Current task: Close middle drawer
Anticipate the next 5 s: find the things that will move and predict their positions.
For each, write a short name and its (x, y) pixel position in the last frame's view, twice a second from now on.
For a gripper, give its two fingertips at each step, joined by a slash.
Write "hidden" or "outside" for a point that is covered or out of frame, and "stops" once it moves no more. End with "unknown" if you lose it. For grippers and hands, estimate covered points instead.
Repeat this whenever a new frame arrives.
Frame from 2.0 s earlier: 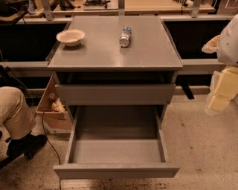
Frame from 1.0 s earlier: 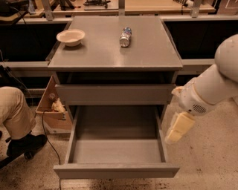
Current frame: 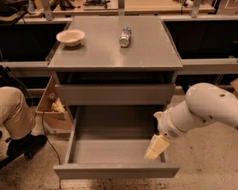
grey middle drawer: (116, 142) (116, 142) (116, 142) (116, 142) (116, 142) (116, 142) (117, 142) (116, 136) (116, 132) (116, 129) (116, 129)
robot gripper: (154, 115)/(147, 160) (153, 118)/(145, 163) (154, 125)/(144, 166) (152, 131)/(143, 170) (151, 135)/(141, 172) (148, 137)/(139, 172) (144, 141)/(137, 171) (141, 146)/(136, 160) (136, 143)/(134, 151) (134, 137)/(132, 148) (137, 131)/(131, 153)

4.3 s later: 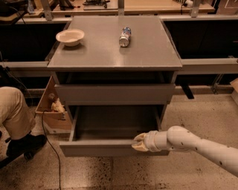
robot gripper: (133, 139)/(132, 146) (136, 133)/(131, 151) (138, 127)/(130, 156) (139, 125)/(130, 157) (137, 134)/(132, 150) (135, 141)/(134, 144) (135, 142)/(134, 144) (136, 144)/(135, 145) (139, 146)/(138, 147) (139, 146)/(138, 148) (136, 144)/(135, 145)

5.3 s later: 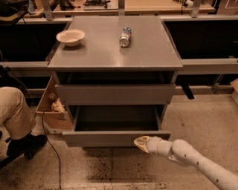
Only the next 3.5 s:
grey middle drawer: (116, 124) (117, 120) (117, 117) (117, 116) stops
robot gripper: (135, 140)/(134, 141) (132, 132)/(131, 134) (129, 127)/(129, 128) (127, 125)/(127, 126) (125, 122)/(125, 124) (126, 124)/(125, 126) (131, 132)/(131, 134) (136, 135)/(135, 137)

